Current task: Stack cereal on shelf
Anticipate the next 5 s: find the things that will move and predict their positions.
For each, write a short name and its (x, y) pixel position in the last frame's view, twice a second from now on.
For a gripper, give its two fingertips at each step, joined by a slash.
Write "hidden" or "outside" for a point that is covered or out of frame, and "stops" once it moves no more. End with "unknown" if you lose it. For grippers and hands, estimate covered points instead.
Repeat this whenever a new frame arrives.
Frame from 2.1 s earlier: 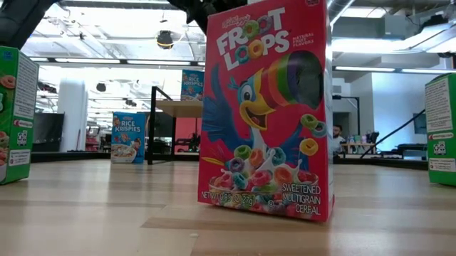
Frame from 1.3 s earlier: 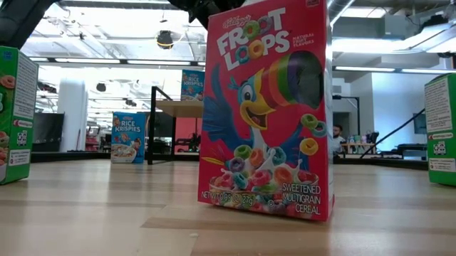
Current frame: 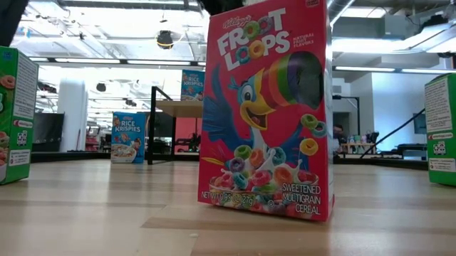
robot's left gripper: (248, 40)/(253, 36) (222, 20)/(226, 13) (194, 7)/outside (162, 9)/(167, 0) (146, 21)/(150, 7) (144, 17)/(151, 1) stops
robot's right gripper: outside outside outside outside outside outside outside outside outside outside outside/(255, 27)

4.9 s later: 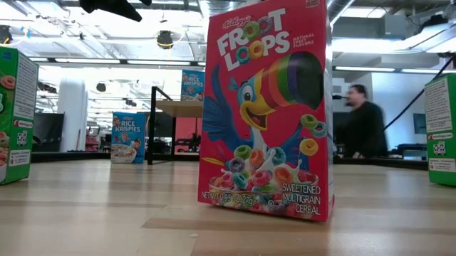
robot's right gripper: outside/(257, 15) (263, 58)/(254, 77) (270, 95)/(259, 105) (272, 99)/(265, 107) (274, 98)/(267, 107) (274, 96)/(269, 104) (276, 52)/(270, 63) (285, 19)/(279, 29) (296, 27)/(294, 33) (300, 46)/(300, 49) (301, 50)/(300, 53)

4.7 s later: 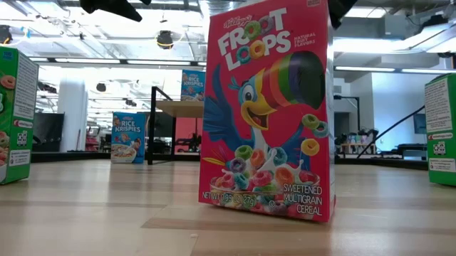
robot's right gripper: (301, 49)/(301, 52) (299, 58)/(298, 60) (297, 65)/(296, 67) (298, 65)/(297, 67) (299, 67)/(299, 68) (298, 62)/(298, 62) (303, 51)/(306, 54) (317, 68)/(318, 70) (309, 74)/(311, 75) (314, 75)/(317, 76) (322, 59)/(325, 64)

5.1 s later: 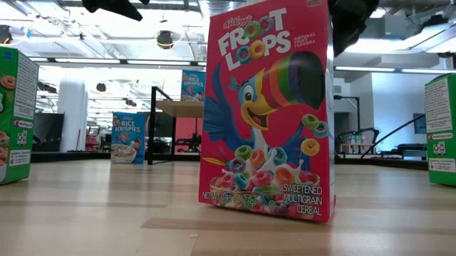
robot's left gripper: (144, 16)/(149, 1) (146, 19)/(150, 5) (147, 25)/(154, 8) stops
robot's right gripper: (323, 56)/(325, 62) (325, 42)/(325, 52) (336, 23)/(332, 40) (377, 9)/(369, 34) outside/(405, 27) outside/(446, 49) outside outside outside/(444, 59) outside/(441, 74) outside/(440, 77)

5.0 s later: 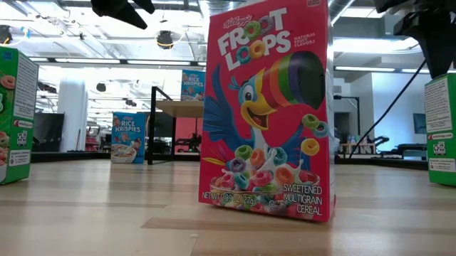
green Apple Jacks cereal box: (450, 129) (450, 129) (451, 129) (451, 128) (451, 128) (450, 127) (407, 94) (364, 61) (330, 34) hidden (260, 24)
robot's left gripper: (149, 25)/(154, 11) (148, 25)/(154, 11) (148, 25)/(154, 11) (149, 25)/(153, 11) (152, 34)/(157, 21) (163, 21)/(170, 6) (167, 18)/(172, 0) (199, 16)/outside (226, 26)/outside (244, 19)/outside (245, 19)/outside
robot's right gripper: outside/(440, 77) outside/(442, 85) outside/(455, 92) outside outside outside (447, 61)/(430, 69) (375, 38)/(367, 49) (315, 11)/(311, 24) outside/(292, 7) outside/(283, 1)

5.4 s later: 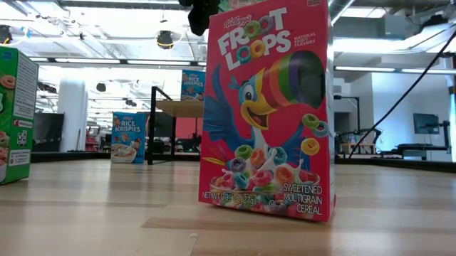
green Apple Jacks cereal box: (251, 25) (250, 25) (250, 26) (250, 27) (250, 27) (252, 27) (255, 27) (259, 28) (265, 34) hidden hidden
robot's left gripper: (243, 22)/outside (243, 19)/outside (244, 16)/outside (244, 16)/outside (244, 16)/outside (244, 21)/(246, 6) (246, 7)/outside (246, 19)/(249, 8) (235, 46)/(239, 38) (234, 71)/(239, 64) (232, 76)/(237, 69)
robot's right gripper: outside outside outside outside/(277, 4) outside/(280, 5) outside outside outside outside stops

